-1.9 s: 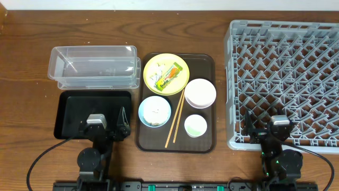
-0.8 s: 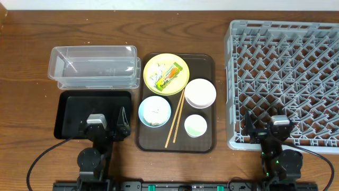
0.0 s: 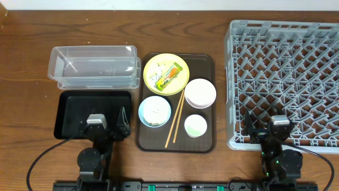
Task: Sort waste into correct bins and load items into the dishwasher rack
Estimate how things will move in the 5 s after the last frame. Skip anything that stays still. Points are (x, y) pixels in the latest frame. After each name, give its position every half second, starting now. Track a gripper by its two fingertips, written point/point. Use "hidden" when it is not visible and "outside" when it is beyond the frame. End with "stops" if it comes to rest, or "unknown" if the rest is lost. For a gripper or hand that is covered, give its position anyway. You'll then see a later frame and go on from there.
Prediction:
robot's left gripper: (96, 109)/(123, 108) (98, 111)/(124, 109) (103, 101)/(129, 98) (105, 110)/(130, 105) (116, 78)/(141, 79) (148, 62)/(167, 70) (151, 73)/(165, 79) (152, 77)/(159, 80) (154, 75)/(156, 76) (139, 60)/(141, 61) (111, 60)/(126, 61)
robot's right gripper: (247, 110)/(276, 108) (251, 109)/(280, 109) (254, 98)/(285, 99) (252, 92)/(282, 93) stops

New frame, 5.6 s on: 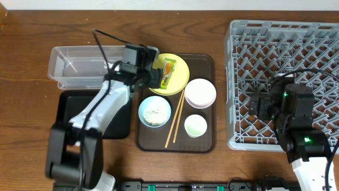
green and orange snack wrapper: (166, 74) (167, 73) (171, 67) (122, 42) (113, 54) (104, 67) (99, 74) stops
light blue bowl: (155, 111) (155, 111) (155, 111) (155, 111) (155, 111) (155, 111) (155, 111) (155, 111) (153, 111) (142, 108) (126, 105)
white rice: (155, 112) (155, 112) (155, 112) (155, 112) (155, 112) (155, 112) (155, 112) (155, 112) (154, 113) (143, 110) (124, 109)
robot's left gripper: (149, 72)/(164, 76) (160, 82)/(170, 86) (163, 79)/(164, 79) (124, 61)/(125, 60) (108, 69)/(109, 65) (106, 60)/(112, 50) (147, 90)/(160, 87) (164, 109)/(176, 109) (168, 112)/(169, 112) (166, 107)/(167, 107) (130, 98)/(131, 98)

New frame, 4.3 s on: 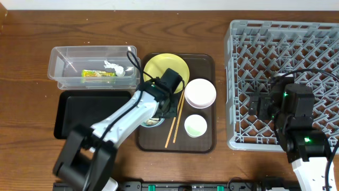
light blue bowl: (151, 111) (130, 103) (120, 106) (115, 103) (116, 101) (115, 102) (111, 103) (108, 103) (125, 107) (141, 110) (155, 113)
white rice: (151, 113) (129, 107) (116, 112) (110, 116) stops
robot's left gripper: (167, 112)/(167, 112) (144, 100)/(145, 100) (121, 101)/(122, 101) (113, 95)/(113, 95) (110, 92)/(110, 91) (107, 92)/(107, 91) (99, 92)/(99, 91) (99, 93)/(99, 92) (107, 91)/(107, 90) (157, 108)/(158, 108) (169, 116)/(170, 117)

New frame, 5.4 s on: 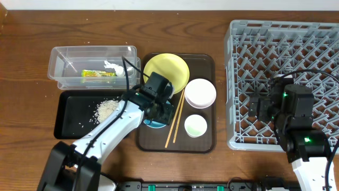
white cup: (195, 126) (195, 126) (195, 127) (188, 98) (193, 73) (202, 74) (207, 81) (208, 79) (218, 76) (251, 91) (284, 106)
robot's left gripper: (162, 113)/(173, 116) (181, 110)/(193, 117) (188, 124)/(191, 125) (178, 98)/(179, 98) (187, 68)/(188, 67) (196, 81)/(196, 80) (200, 85)/(200, 84) (199, 86)/(200, 83) (186, 87)/(191, 85) (148, 85)/(156, 85) (139, 85)/(149, 84)
robot's right gripper: (251, 96)/(281, 96) (251, 96)/(281, 96) (251, 97)/(281, 97) (252, 89)/(282, 90) (217, 99)/(235, 88) (206, 90)/(216, 68) (205, 92)/(209, 74) (205, 90)/(209, 77) (215, 79)/(223, 71) (262, 79)/(278, 79) (295, 104)/(312, 110)

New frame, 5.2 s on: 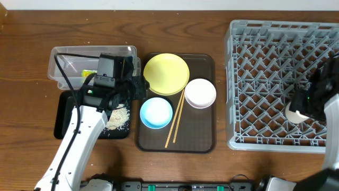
white cup: (297, 112) (292, 115) (291, 116) (292, 115) hidden (292, 115) stops
pale pink bowl: (200, 93) (200, 93) (200, 93) (200, 93) (200, 93) (200, 93) (211, 79) (224, 62) (238, 45) hidden (269, 33)
robot's left gripper: (138, 85)/(149, 84) (138, 85)/(149, 84) (137, 86)/(150, 85) (121, 101)/(136, 98) (115, 102)/(130, 97) stops
robot's right gripper: (293, 107)/(310, 113) (279, 108)/(306, 119) (285, 88)/(313, 99) (230, 65)/(252, 61) (205, 83)/(219, 78) (210, 89)/(214, 88) (212, 89)/(212, 89) (216, 84)/(216, 84) (261, 40)/(261, 40) (290, 20)/(290, 20) (280, 32)/(280, 32)

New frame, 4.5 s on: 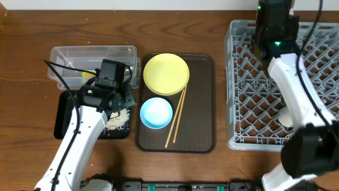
light blue bowl: (156, 113) (156, 113) (156, 113) (156, 113) (156, 113) (156, 113) (156, 113) (178, 95) (214, 66) (249, 36) hidden
pale pink bowl: hidden (269, 33) (264, 34) (253, 44) hidden hidden (243, 54) stops
robot's left gripper: (115, 101)/(130, 96) (115, 101)/(130, 96) (115, 101)/(130, 96) (115, 101)/(130, 96) (115, 101)/(130, 96) (91, 113)/(109, 104) (80, 117)/(97, 106) stops
robot's right gripper: (290, 20)/(290, 20) (280, 32)/(280, 32) (274, 35)/(274, 35) (263, 51)/(263, 51) (250, 52)/(268, 52) (201, 69)/(219, 65) (169, 104)/(182, 99) (172, 110)/(173, 110) (181, 98)/(181, 98) (261, 35)/(261, 35) (321, 26)/(321, 26)

